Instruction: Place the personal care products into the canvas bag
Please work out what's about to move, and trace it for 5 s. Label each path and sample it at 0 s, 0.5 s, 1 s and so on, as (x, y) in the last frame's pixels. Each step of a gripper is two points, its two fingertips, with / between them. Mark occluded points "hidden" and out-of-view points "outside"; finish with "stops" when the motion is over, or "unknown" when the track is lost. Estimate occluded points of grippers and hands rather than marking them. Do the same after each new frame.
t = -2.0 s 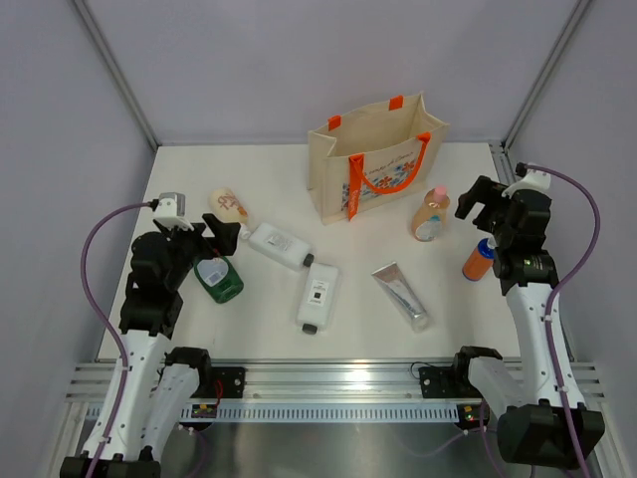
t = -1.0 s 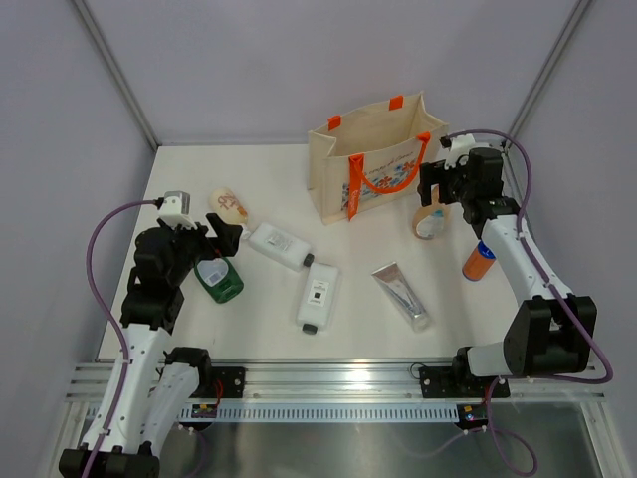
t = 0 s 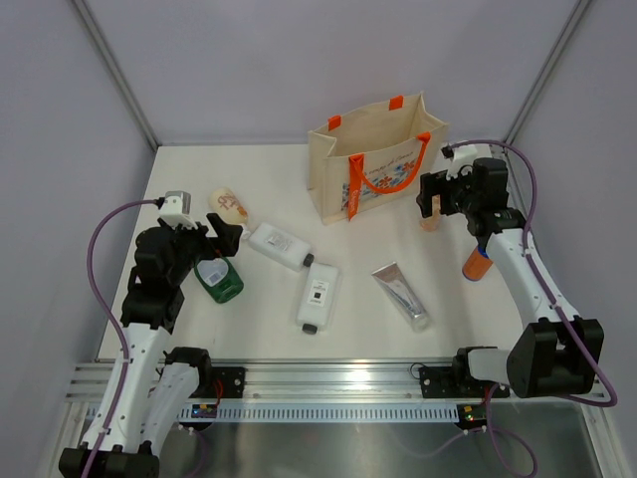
peach bottle with pink cap: (432, 209) (434, 208) (435, 208) (439, 209) (419, 136) (403, 94) hidden (403, 153) stops
cream lotion bottle: (230, 210) (230, 210) (230, 210) (230, 210) (230, 210) (230, 210) (230, 210) (230, 210) (230, 210) (231, 210) (250, 195)
robot's left gripper: (207, 227)/(240, 226) (207, 227)/(240, 226) (207, 227)/(240, 226) (207, 227)/(240, 226) (207, 227)/(240, 226) (209, 228)/(241, 227) (210, 230)/(242, 229) (214, 238)/(242, 223) (213, 214)/(239, 195) (220, 221)/(247, 205) (227, 218)/(247, 208)
robot's right gripper: (418, 199)/(450, 189) (432, 191)/(465, 200) (430, 188)/(457, 198) (434, 191)/(456, 194) (411, 94)/(433, 87) (392, 80)/(411, 75) (392, 130)/(409, 125) (388, 123)/(415, 113) (404, 142)/(431, 115) (391, 222)/(409, 202) (401, 219)/(418, 198)

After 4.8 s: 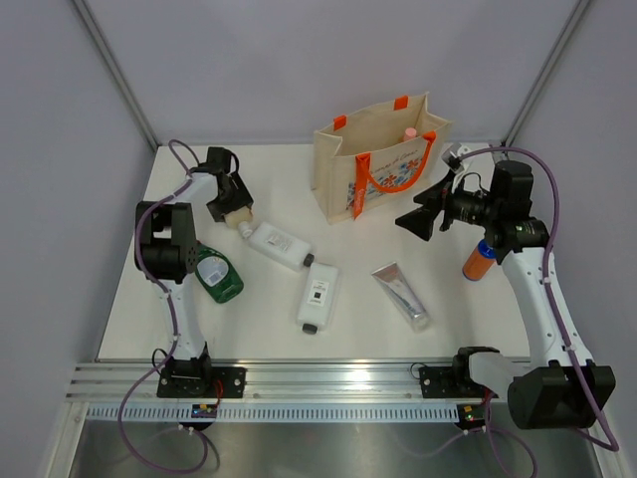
cream lotion bottle: (232, 210) (286, 162) (344, 95) (371, 117) (373, 123) hidden (384, 149) (383, 154) (383, 154) hidden (364, 169)
robot's left gripper: (228, 219)/(247, 208) (263, 172)/(289, 172) (338, 66)/(364, 81) (364, 116)/(383, 131) (365, 119)/(383, 138) (383, 141)/(392, 167) (371, 141)/(382, 165) (371, 145)/(383, 169) (369, 142)/(385, 169) (365, 125)/(385, 153) (319, 88)/(355, 109)
robot's right gripper: (397, 220)/(414, 198) (409, 216)/(428, 195) (420, 212)/(440, 192) (428, 208)/(449, 189) (428, 208)/(449, 190) (428, 208)/(449, 190) (428, 208)/(448, 191) (428, 208)/(448, 191) (428, 208)/(448, 191) (430, 207)/(450, 191) (401, 237)/(421, 215)

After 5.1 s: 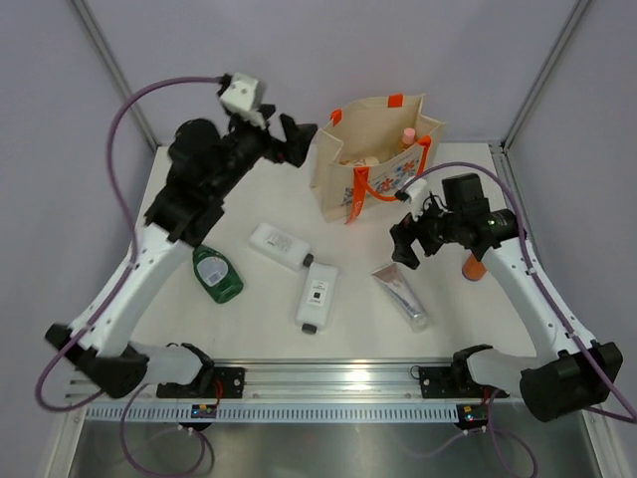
silver tube: (401, 296) (401, 296) (404, 296) (404, 294) (390, 239) (392, 106) (370, 137) (370, 167) hidden hidden hidden
robot's left gripper: (278, 109)/(318, 126) (251, 252)/(282, 254) (250, 258)/(279, 256) (250, 258)/(280, 257) (250, 258)/(280, 257) (252, 260)/(281, 259) (255, 261)/(284, 260) (263, 276)/(288, 257) (277, 252)/(299, 228) (274, 255)/(296, 232) (275, 251)/(292, 235)
robot's right gripper: (394, 258)/(415, 233) (398, 302)/(418, 278) (402, 312)/(421, 289) (406, 308)/(415, 298) (392, 252)/(399, 241) (389, 106)/(401, 95) (370, 149)/(390, 124) (381, 136)/(408, 112) (393, 231)/(412, 207) (398, 232)/(416, 207) (401, 231)/(419, 207)

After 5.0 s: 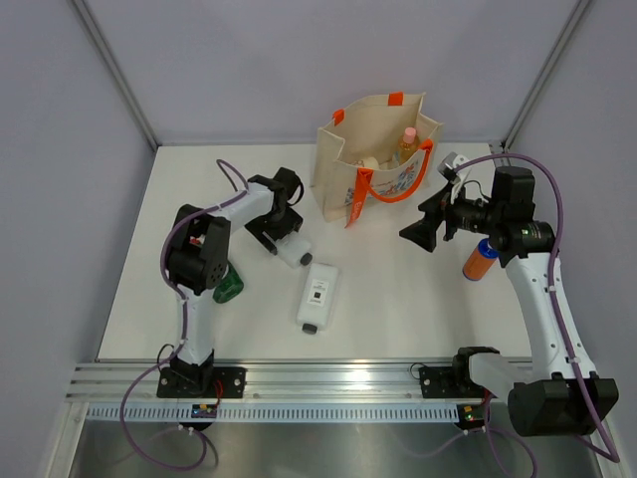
white bottle with black cap: (284, 240) (285, 222) (349, 137) (381, 132) (377, 175) (386, 182) stops
robot's left gripper: (275, 252)/(292, 235) (269, 233)/(295, 226) (348, 100)/(371, 121) (370, 128)/(390, 145) (362, 107)/(389, 127) (341, 72)/(374, 90) (258, 139)/(293, 164) (258, 234)/(286, 256) (260, 242)/(287, 265) stops
robot's right gripper: (401, 231)/(419, 207) (412, 226)/(432, 203) (420, 223)/(441, 202) (427, 220)/(448, 201) (428, 221)/(449, 201) (430, 227)/(450, 206) (442, 229)/(469, 207) (469, 250)/(502, 233) (471, 245)/(504, 235) (470, 250)/(500, 240) (474, 253)/(497, 246)

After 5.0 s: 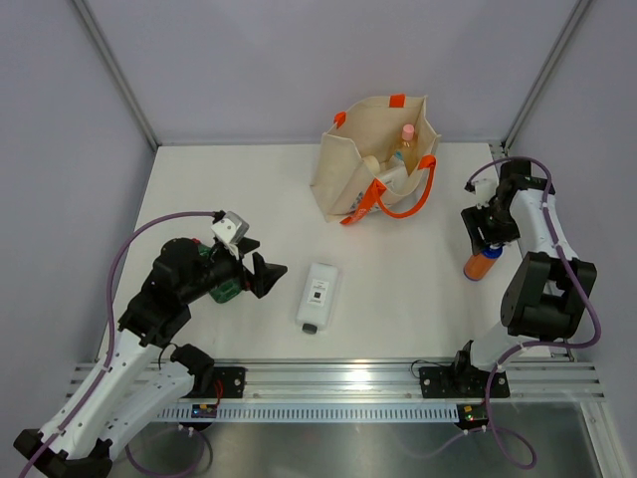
white bottle with black cap: (317, 297) (317, 297) (317, 297) (317, 297) (317, 297) (317, 297) (319, 297) (330, 254) (360, 135) (389, 140) (393, 150)
orange bottle with blue top: (483, 260) (472, 241) (439, 177) (393, 145) (381, 162) hidden hidden hidden hidden hidden hidden
robot's left gripper: (260, 243)/(287, 267) (260, 243)/(287, 267) (264, 247)/(289, 271) (274, 253)/(299, 269) (282, 268)/(312, 278) (294, 267)/(326, 280) (306, 289)/(335, 301) (309, 281)/(333, 293) (350, 129)/(377, 141) (379, 131)/(400, 144) (369, 116)/(397, 131)
robot's right gripper: (474, 253)/(497, 246) (467, 244)/(486, 239) (440, 161)/(458, 153) (393, 136)/(408, 130) (370, 158)/(395, 146) (410, 152)/(440, 135) (415, 239)/(437, 226) (423, 233)/(447, 217) (431, 227)/(458, 214) stops

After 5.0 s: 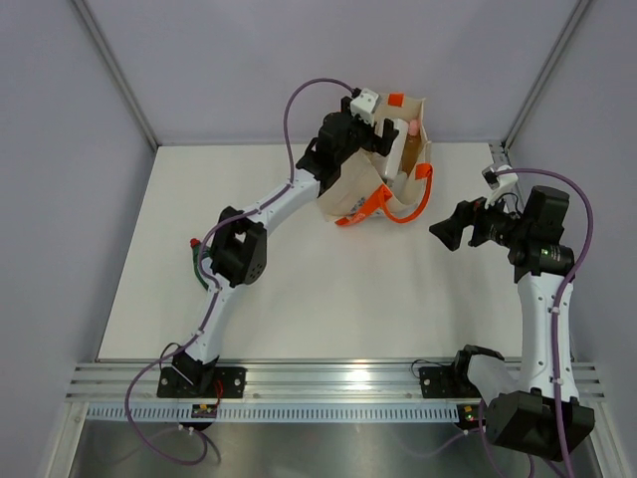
white bottle with black cap: (393, 150) (378, 147) stops
green bottle with red cap: (216, 273) (216, 273) (216, 273) (215, 273) (212, 274) (205, 279) (208, 288) (232, 293) (277, 287) (286, 303) (286, 305)
robot's left gripper: (367, 114)/(396, 129) (334, 87)/(368, 102) (214, 204)/(250, 219) (174, 248)/(208, 255) (178, 250)/(213, 257) (181, 255)/(216, 262) (182, 258)/(217, 265) (187, 259)/(221, 266) (219, 264)/(249, 272) (242, 272)/(270, 282) (233, 271)/(260, 284)
robot's right gripper: (431, 227)/(457, 214) (408, 253)/(424, 227) (294, 293)/(300, 262) (201, 276)/(228, 255) (204, 287)/(231, 269) (200, 301)/(226, 281) (199, 305)/(220, 283) (249, 302)/(263, 280) (283, 294)/(293, 274) (295, 275)/(297, 269) (277, 320)/(287, 290)

